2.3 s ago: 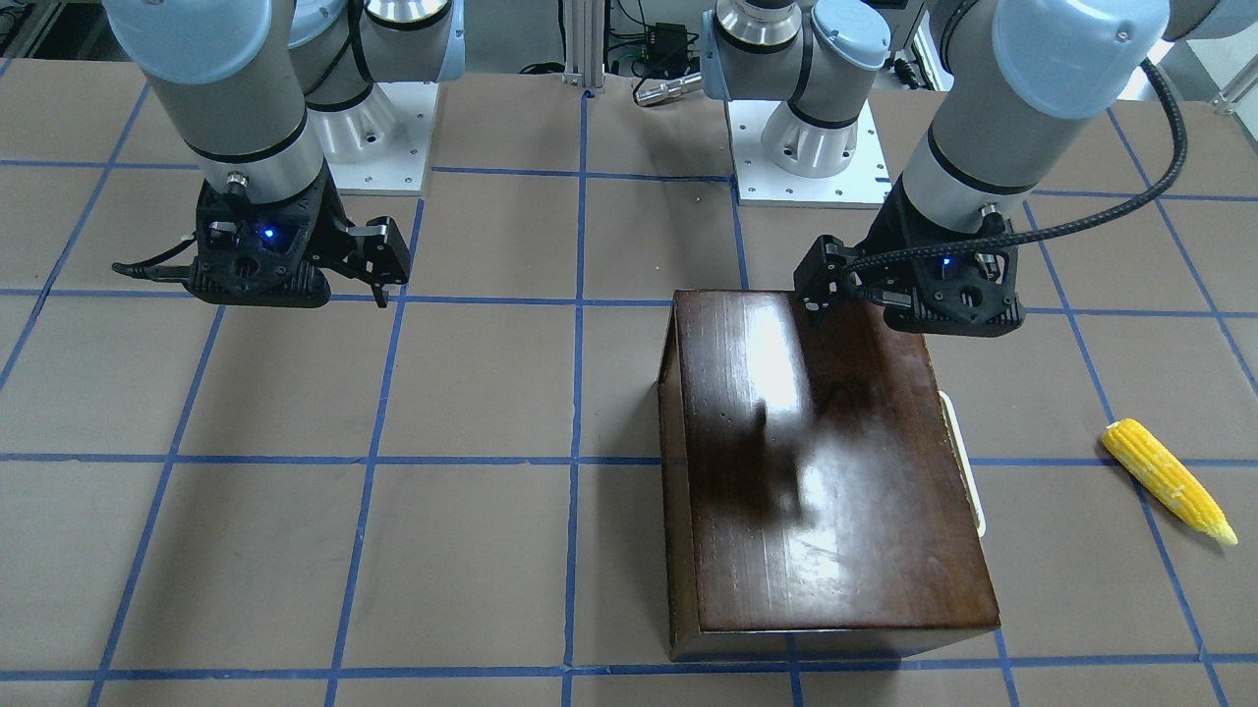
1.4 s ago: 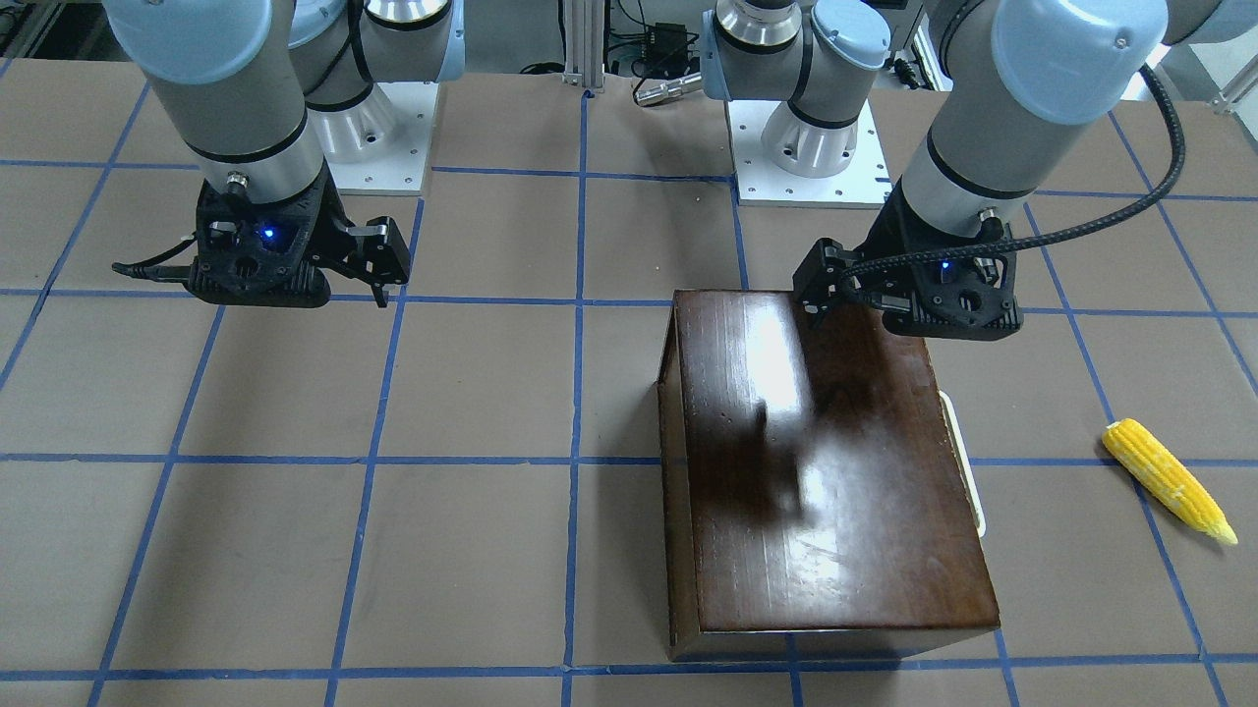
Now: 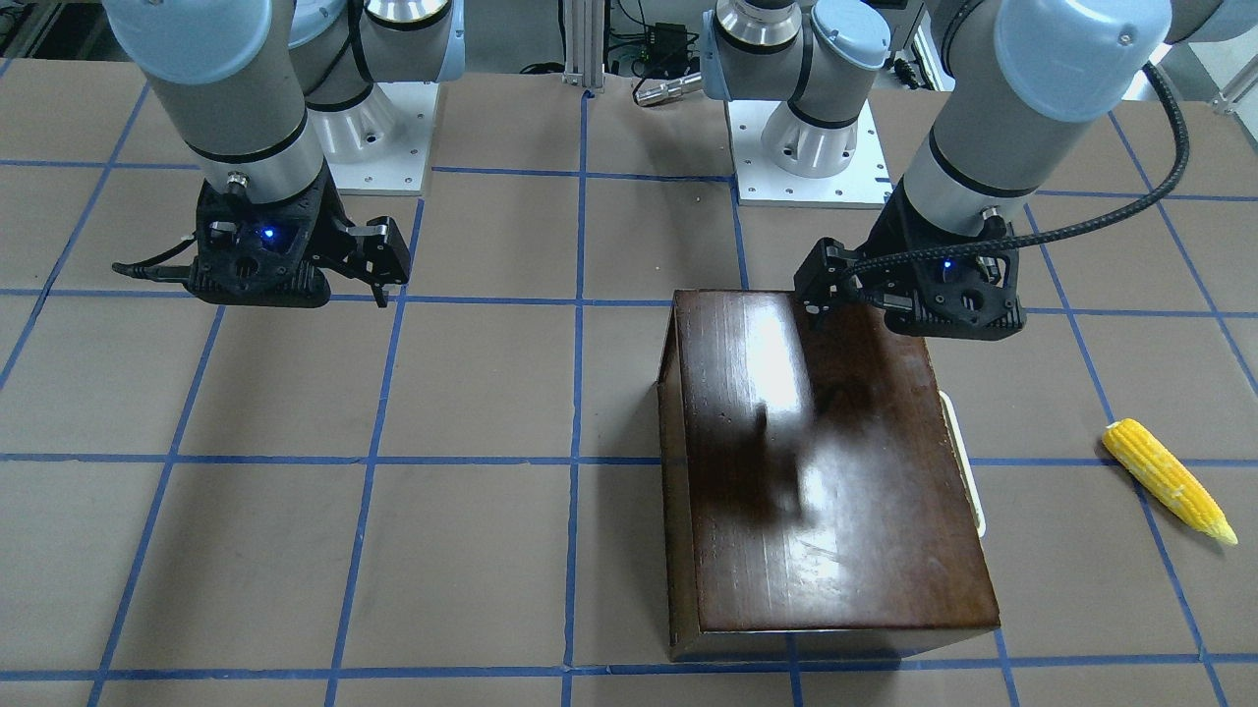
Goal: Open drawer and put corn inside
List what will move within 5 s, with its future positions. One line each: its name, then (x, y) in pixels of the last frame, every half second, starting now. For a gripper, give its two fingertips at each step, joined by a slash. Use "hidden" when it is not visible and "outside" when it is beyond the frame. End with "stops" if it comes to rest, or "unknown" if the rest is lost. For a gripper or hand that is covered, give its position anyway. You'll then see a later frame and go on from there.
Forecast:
robot's left gripper: (905, 330)/(813, 325) (913, 330)/(822, 326) (983, 345)/(897, 346) (1064, 367)/(983, 364) (1102, 398)/(1030, 383) (1087, 447)/(1022, 427) (1043, 463)/(986, 443) (1015, 477)/(964, 456) (999, 484)/(952, 464) (990, 484)/(944, 464) (983, 485)/(938, 466)

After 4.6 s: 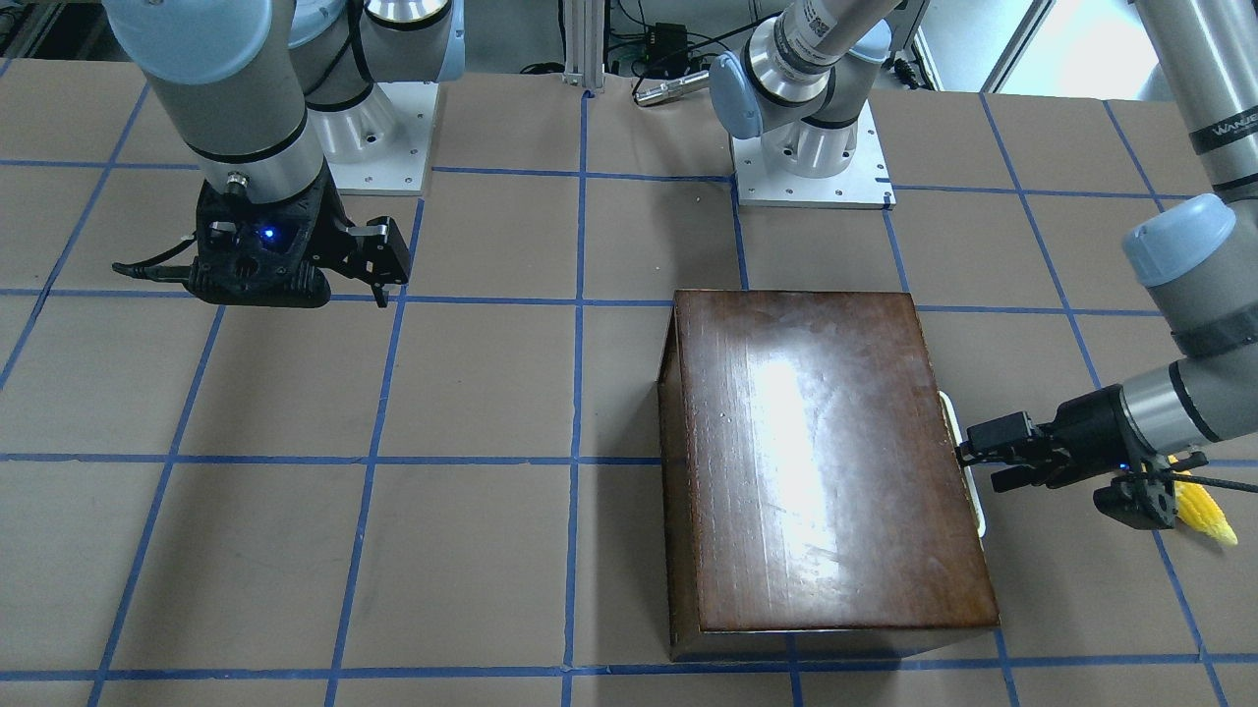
wooden drawer with white handle: (849, 471) (852, 471) (855, 471) (860, 471) (870, 471) (879, 471) (896, 471) (914, 471) (934, 471) (955, 471) (970, 471)
dark brown wooden cabinet: (816, 475) (816, 475) (816, 475) (816, 475) (817, 475) (818, 475) (821, 478) (824, 480) (834, 480) (847, 479) (852, 479)
robot's left gripper: (989, 484)/(943, 464) (981, 486)/(937, 466) (987, 492)/(941, 472) (1000, 497)/(952, 477) (1008, 503)/(959, 483) (1023, 503)/(973, 483) (1042, 499)/(990, 481) (1062, 496)/(1009, 481) (1078, 494)/(1024, 477) (1101, 494)/(1045, 478) (1128, 498)/(1068, 481)

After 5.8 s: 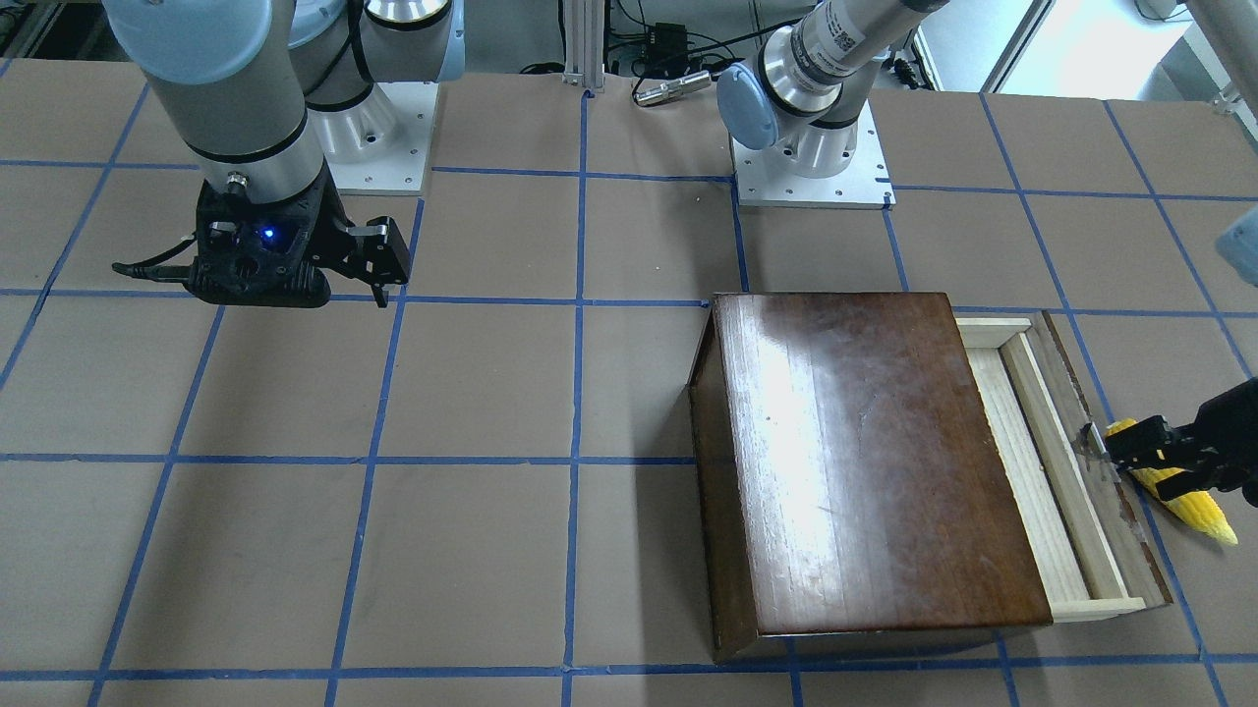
yellow corn cob: (1168, 479) (1168, 479) (1168, 479) (1168, 479) (1168, 479) (1168, 479) (1177, 477) (1189, 475) (1219, 450) (1234, 419) (1171, 432)
wooden drawer with white handle: (993, 469) (1002, 469) (1011, 469) stops
robot's left gripper: (1159, 493)/(1096, 477) (1186, 492)/(1120, 475) (1227, 481)/(1156, 466) outside/(1208, 478) (1225, 464)/(1177, 489) (1197, 449)/(1153, 481) (1175, 454)/(1135, 489) (1163, 466)/(1144, 482) (1212, 458)/(1190, 472) outside (1223, 407)/(1198, 411)

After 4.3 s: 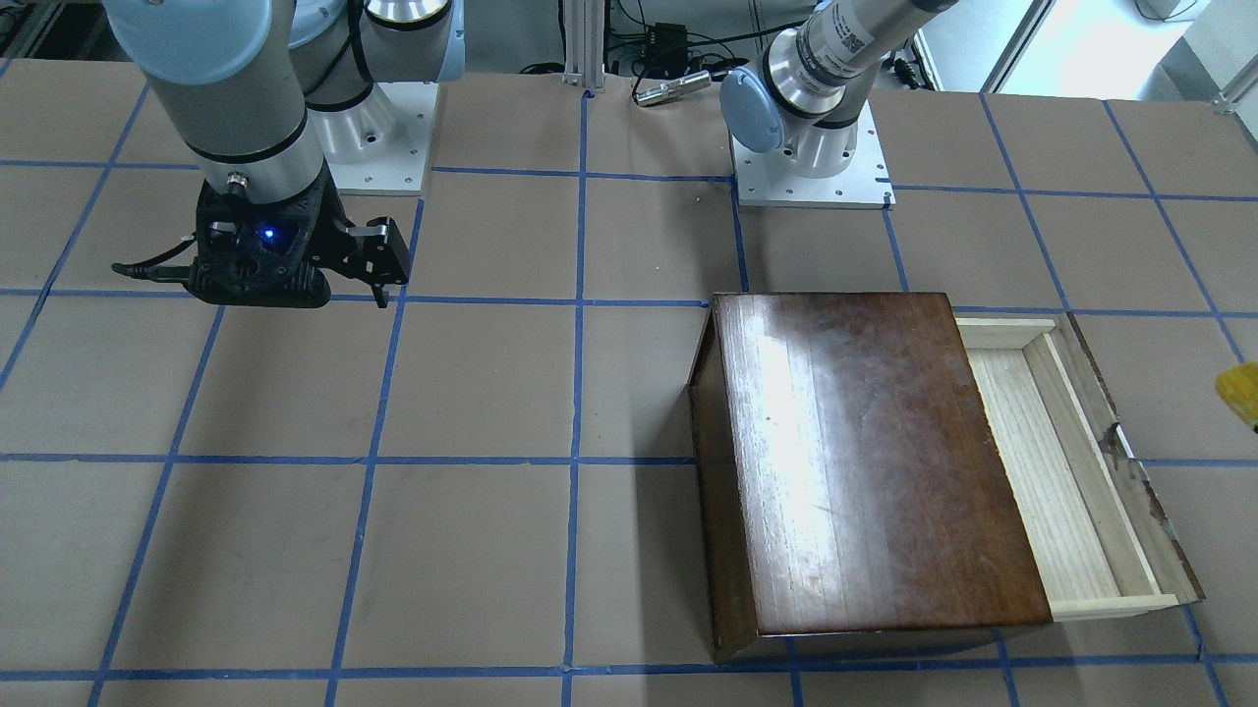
yellow corn cob: (1256, 414) (1193, 428) (1131, 440) (1097, 452) (1070, 473) (1047, 491) (1056, 490) (1064, 489) stops
robot's left gripper: outside/(1252, 447) outside/(1239, 406) (1134, 422)/(1109, 424) (1085, 437)/(1062, 438) (1049, 462)/(1030, 463) (1041, 475)/(1022, 475) (1068, 473)/(1007, 474) (1091, 452)/(1018, 453) (1081, 431)/(994, 423) (970, 404)/(870, 394) (880, 362)/(781, 352)

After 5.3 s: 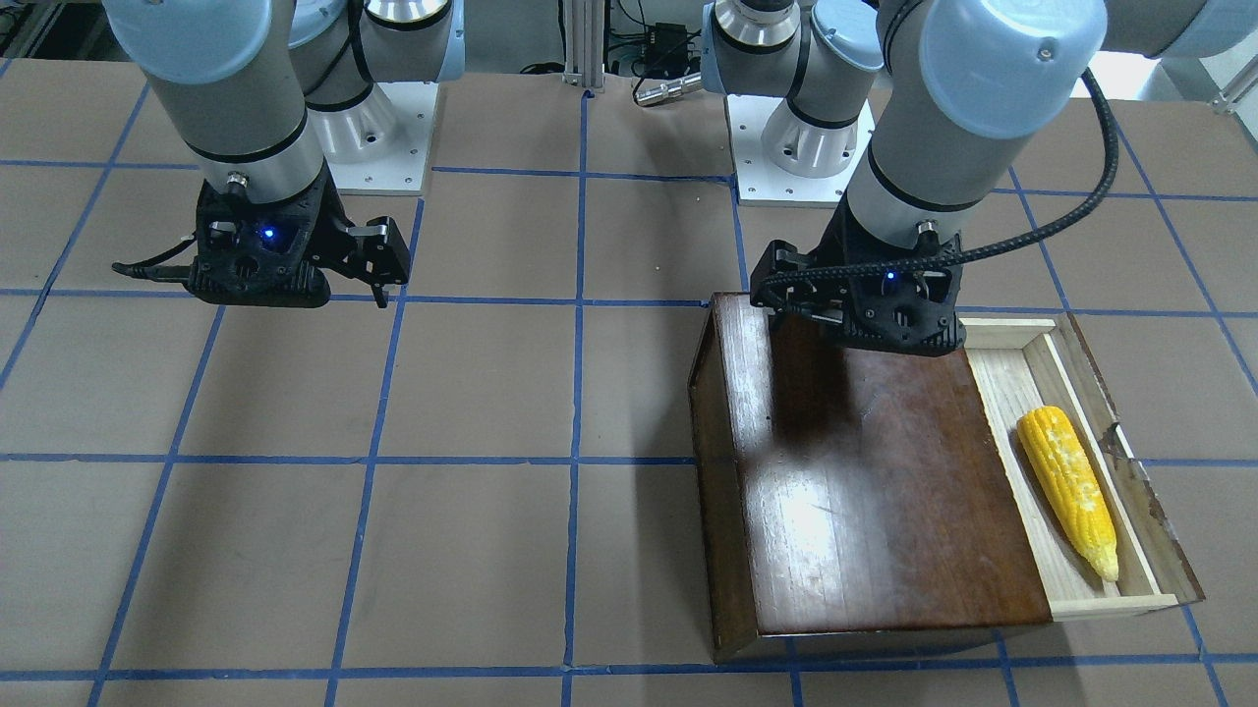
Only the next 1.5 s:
robot's left gripper: (869, 329)/(774, 320) (870, 295)/(778, 287) (865, 281)/(775, 274) (867, 279)/(777, 271)

